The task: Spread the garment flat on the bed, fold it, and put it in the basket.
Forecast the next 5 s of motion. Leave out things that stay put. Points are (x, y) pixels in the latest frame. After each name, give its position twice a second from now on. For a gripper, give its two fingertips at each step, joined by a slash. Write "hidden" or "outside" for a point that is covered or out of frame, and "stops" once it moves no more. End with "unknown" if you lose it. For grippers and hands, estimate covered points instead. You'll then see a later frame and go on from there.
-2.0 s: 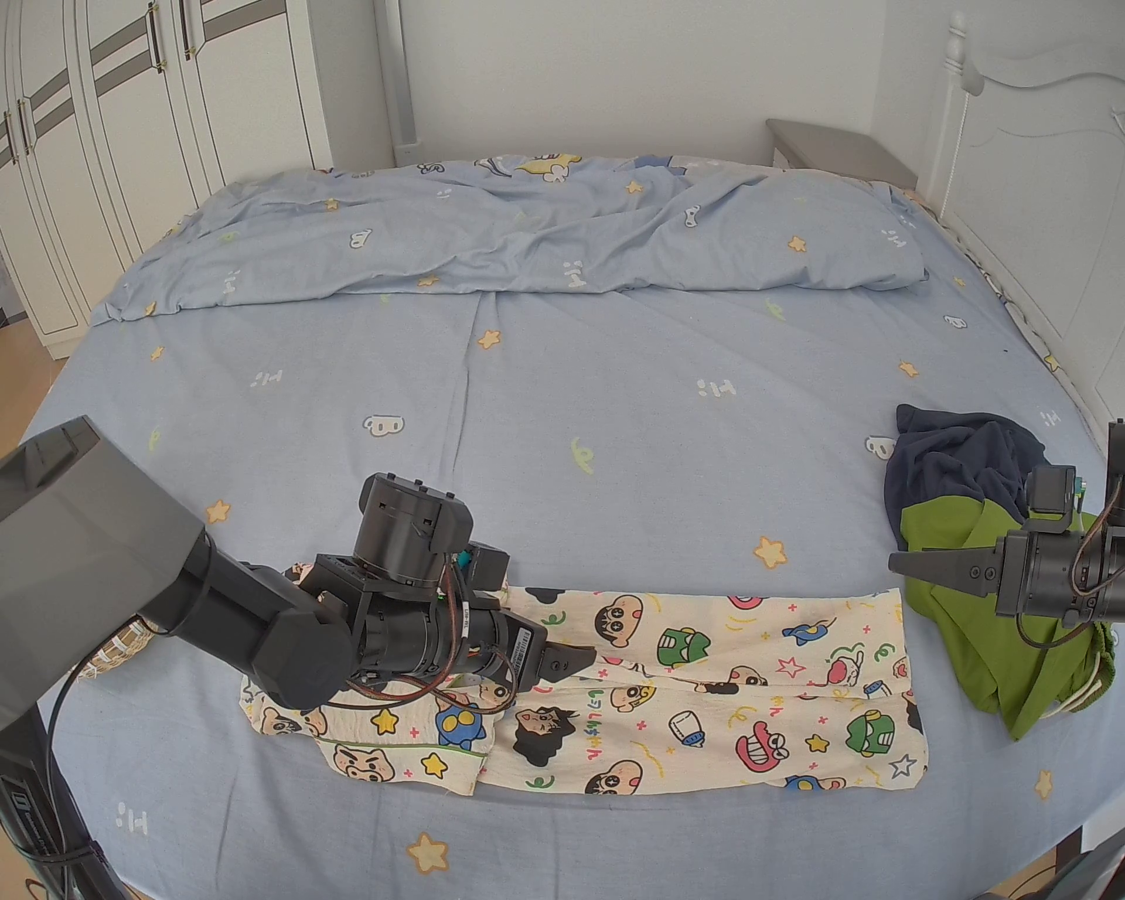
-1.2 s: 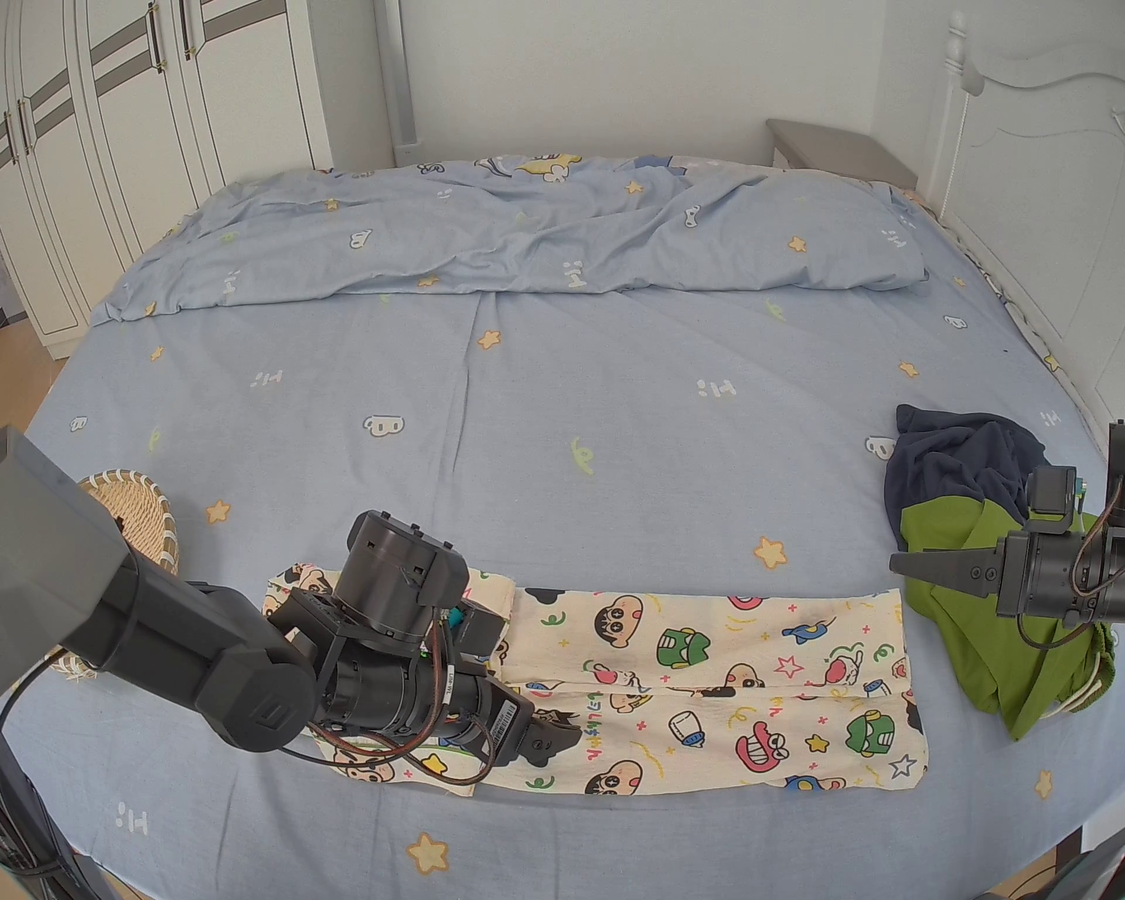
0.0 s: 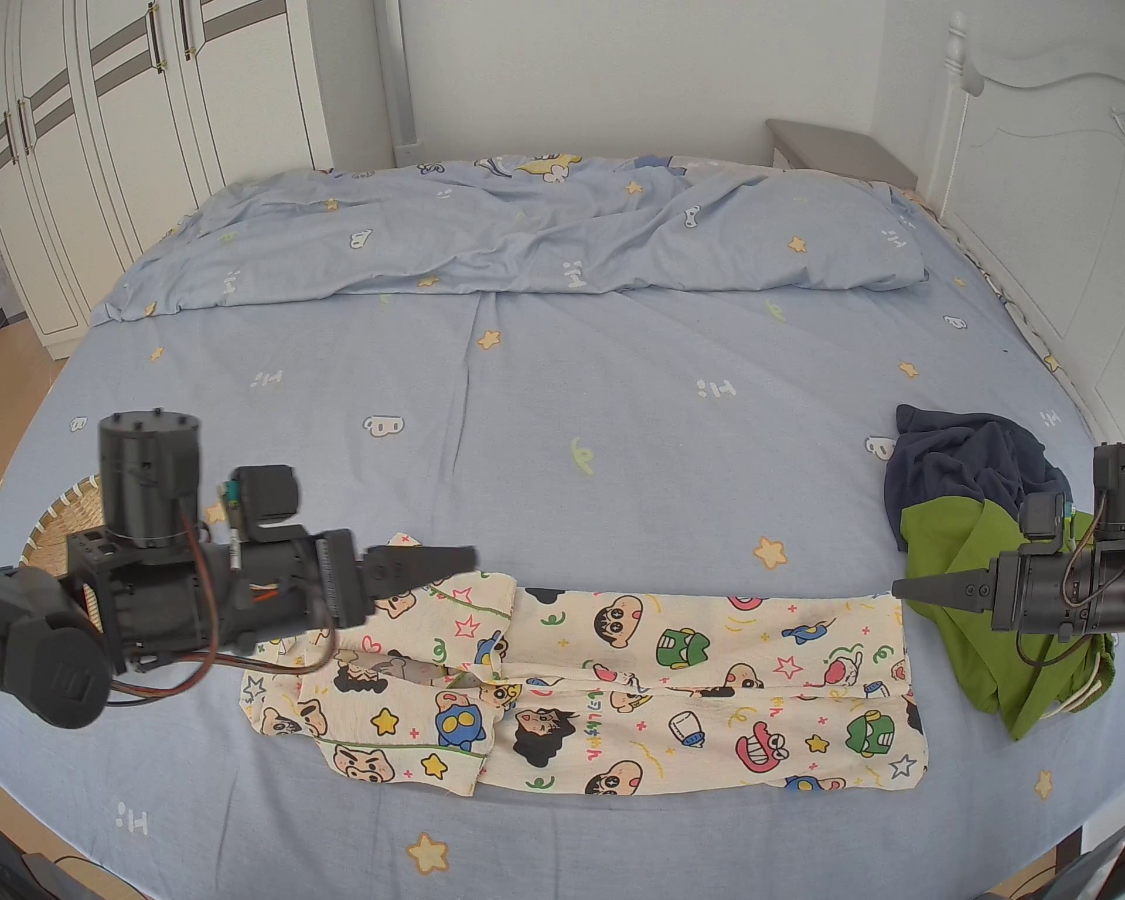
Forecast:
robot's left gripper: (393, 562)/(466, 550) (301, 665)/(348, 661) (319, 700)/(366, 704) (324, 684)/(369, 685) (310, 634)/(345, 623) (293, 565)/(316, 558) (299, 578)/(336, 548) (286, 542)/(315, 513) (281, 539)/(305, 513) (278, 534)/(298, 509) (276, 533)/(296, 507)
robot's right gripper: (892, 589)/(923, 590) (889, 645)/(923, 644) (897, 637)/(930, 638) (909, 622)/(939, 623) (915, 616)/(944, 617) (890, 658)/(922, 659) (879, 681)/(913, 687) (871, 681)/(899, 689) (865, 671)/(883, 685) (858, 670)/(870, 687) (858, 680)/(868, 697)

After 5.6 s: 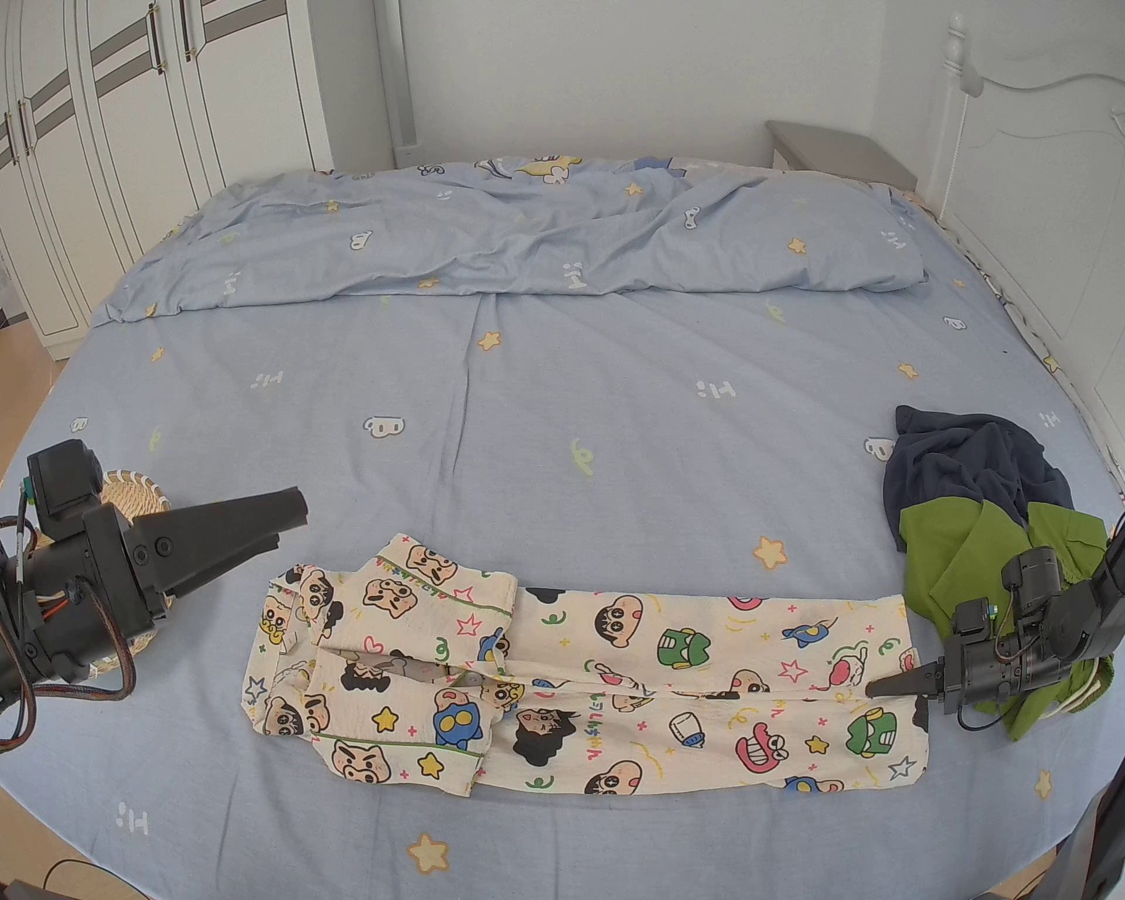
cream cartoon-print pajama garment: (578, 682) (578, 680) (576, 675) (568, 661) (552, 635) (513, 623) (474, 617) (439, 610) (424, 601) stops
robot's left gripper: (268, 523)/(289, 493) (257, 510)/(277, 475) (248, 500)/(266, 461) (248, 503)/(267, 463) (221, 491)/(243, 442) (215, 489)/(240, 438) (220, 497)/(244, 447) (224, 506)/(249, 458) (226, 509)/(247, 465) (210, 490)/(229, 446) (219, 477)/(228, 435)
robot's right gripper: (864, 690)/(865, 692) (865, 664)/(868, 666) (824, 650)/(829, 652) (785, 589)/(792, 591) (671, 539)/(680, 540) (547, 512)/(559, 514) (440, 488)/(454, 487) (381, 500)/(394, 499) (344, 487)/(357, 486) (336, 501)/(349, 500) (350, 484)/(363, 483)

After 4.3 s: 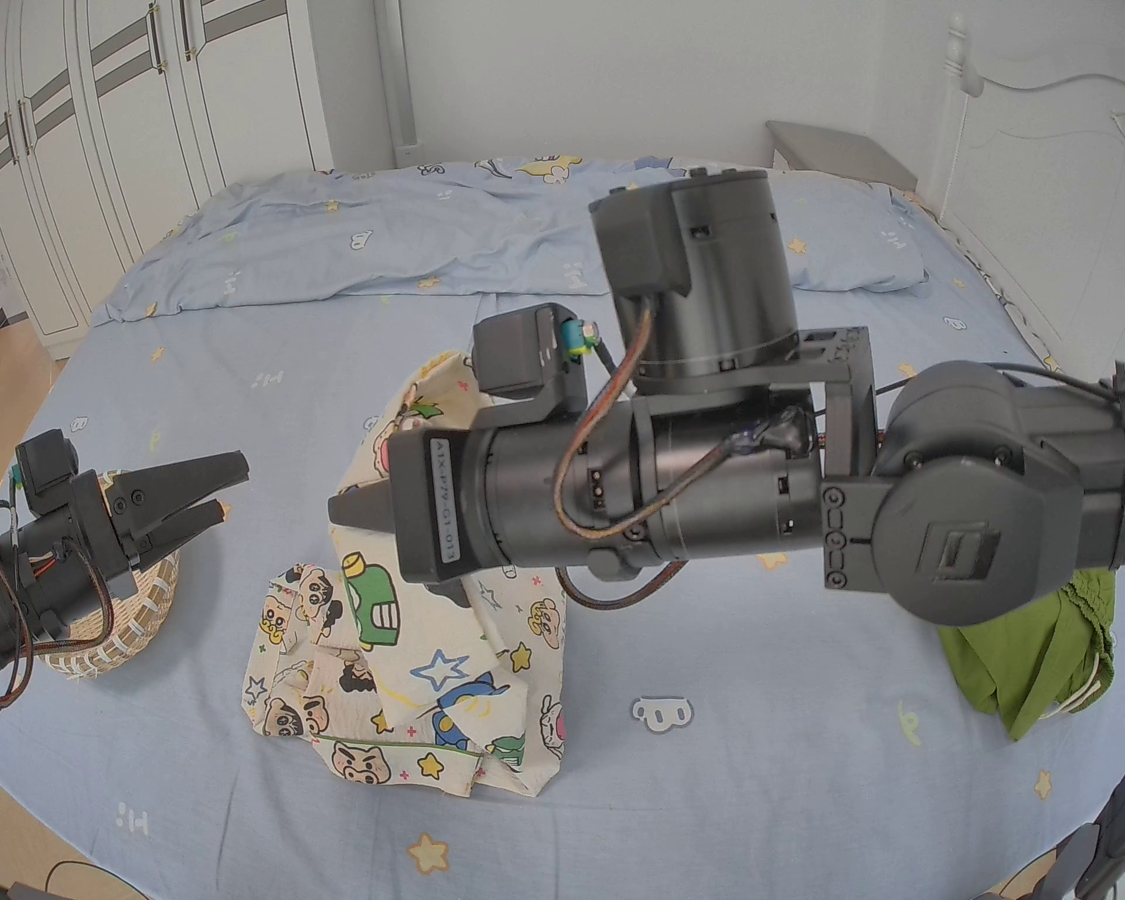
cream cartoon-print pajama garment: (420, 601) (425, 600) (430, 598) (456, 599) (492, 607) (504, 615) (501, 622) (499, 646) (496, 673) stops
robot's left gripper: (214, 500)/(233, 456) (214, 474)/(228, 432) (221, 481)/(230, 438) (224, 486)/(232, 445) (229, 494)/(232, 457) (228, 495)/(231, 458) (228, 495)/(230, 456) (226, 491)/(227, 452) (224, 490)/(224, 451) (269, 525)/(281, 487) (379, 573)/(436, 583)
robot's right gripper: (327, 502)/(340, 500) (346, 490)/(359, 489) (355, 481)/(367, 480) (360, 477)/(373, 476) (368, 486)/(380, 485) (359, 505)/(372, 504) (344, 527)/(356, 525) (275, 545)/(401, 531) (278, 549)/(405, 538) (483, 594)/(574, 583) (899, 389)/(912, 439)

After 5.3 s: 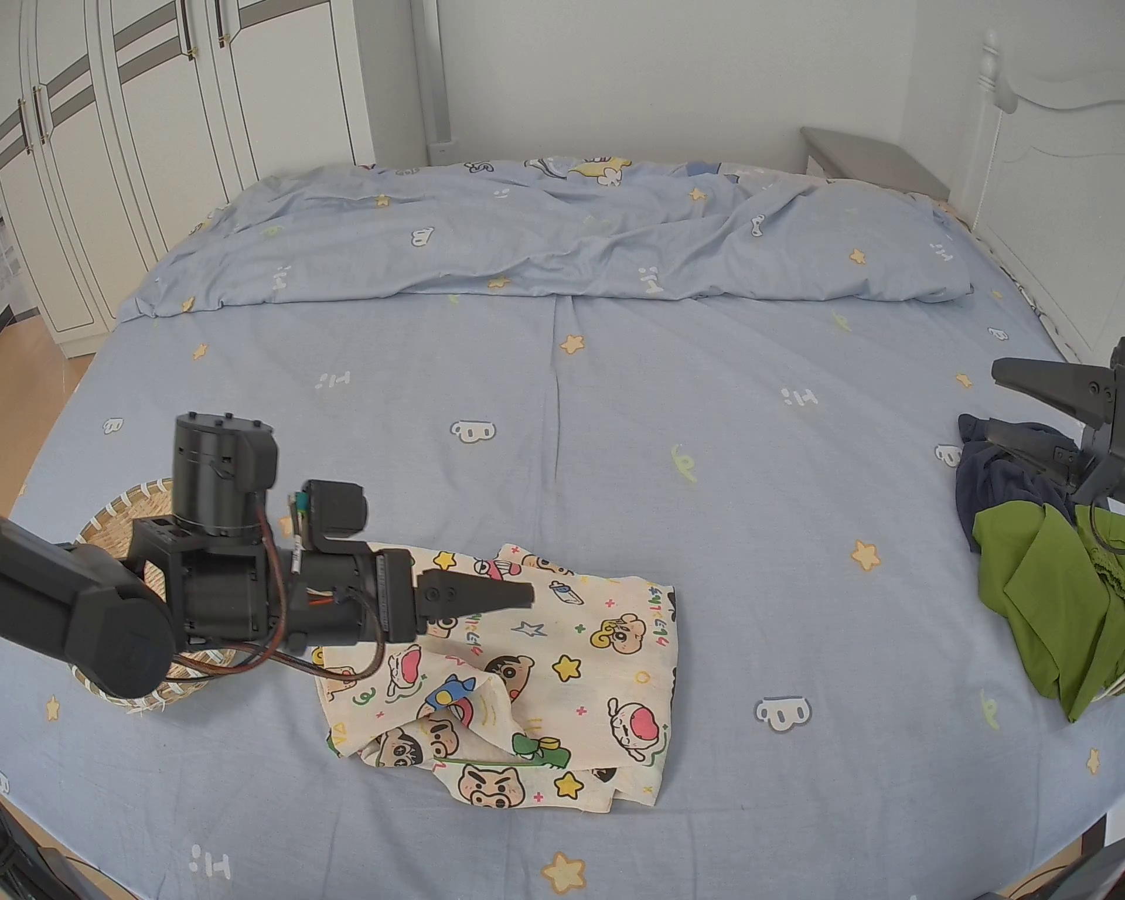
robot's left gripper: (455, 592)/(522, 587) (505, 650)/(578, 656) (515, 657)/(589, 665) (488, 715)/(561, 731) (450, 786)/(521, 811) (359, 747)/(421, 719) (334, 729)/(387, 676) (337, 745)/(393, 693) (346, 753)/(396, 709) (363, 733)/(366, 731) (329, 746)/(332, 744)
robot's right gripper: (991, 372)/(983, 429) (1009, 367)/(998, 423) (1010, 368)/(998, 425) (1009, 369)/(997, 425) (1014, 369)/(1000, 425) (1014, 373)/(999, 428) (1009, 381)/(995, 434) (1007, 384)/(993, 436) (1005, 385)/(992, 438) (1002, 390)/(988, 441) (1000, 393)/(985, 445)

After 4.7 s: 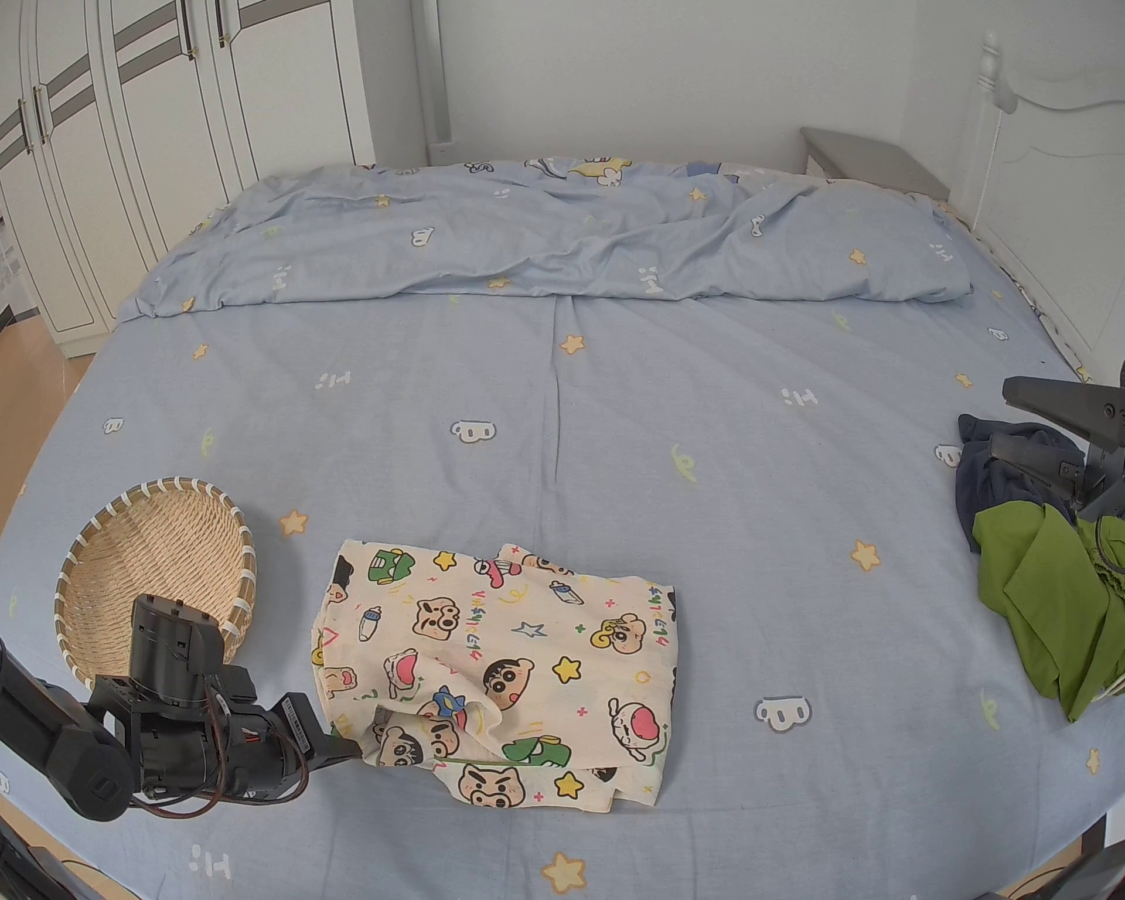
robot's left gripper: (351, 745)/(354, 743) (319, 748)/(322, 746) (282, 746)/(286, 744) (312, 746)/(315, 743) (316, 786)/(362, 724) (312, 753)/(355, 689) (323, 748)/(349, 710) (329, 739)/(332, 736) (308, 735)/(310, 731) (297, 730)/(300, 727) (278, 755)/(320, 707)

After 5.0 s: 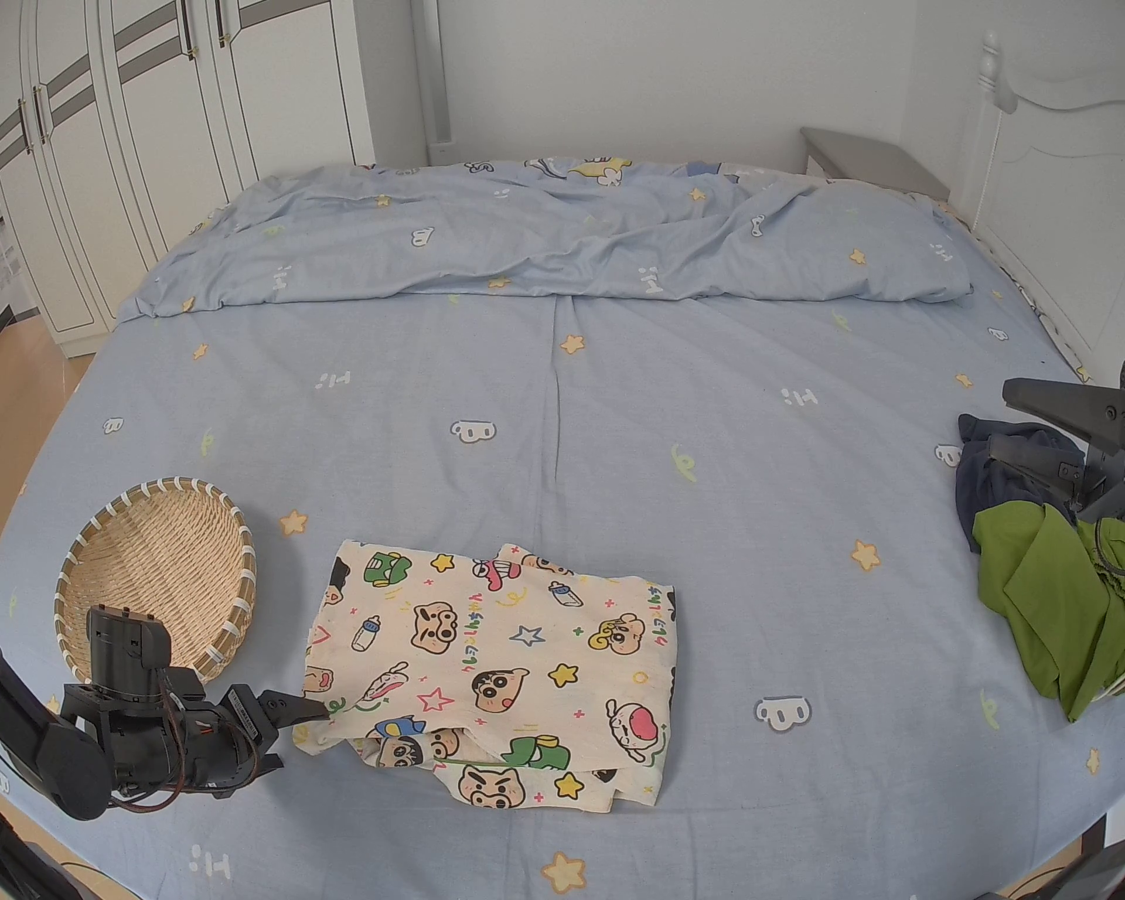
robot's left gripper: (278, 755)/(320, 707) (284, 722)/(320, 666) (307, 656)/(324, 621) (288, 571)/(274, 534) (322, 577)/(348, 562) (330, 626)/(381, 636) (316, 661)/(357, 674) (307, 660)/(354, 671) (299, 650)/(350, 663) stops

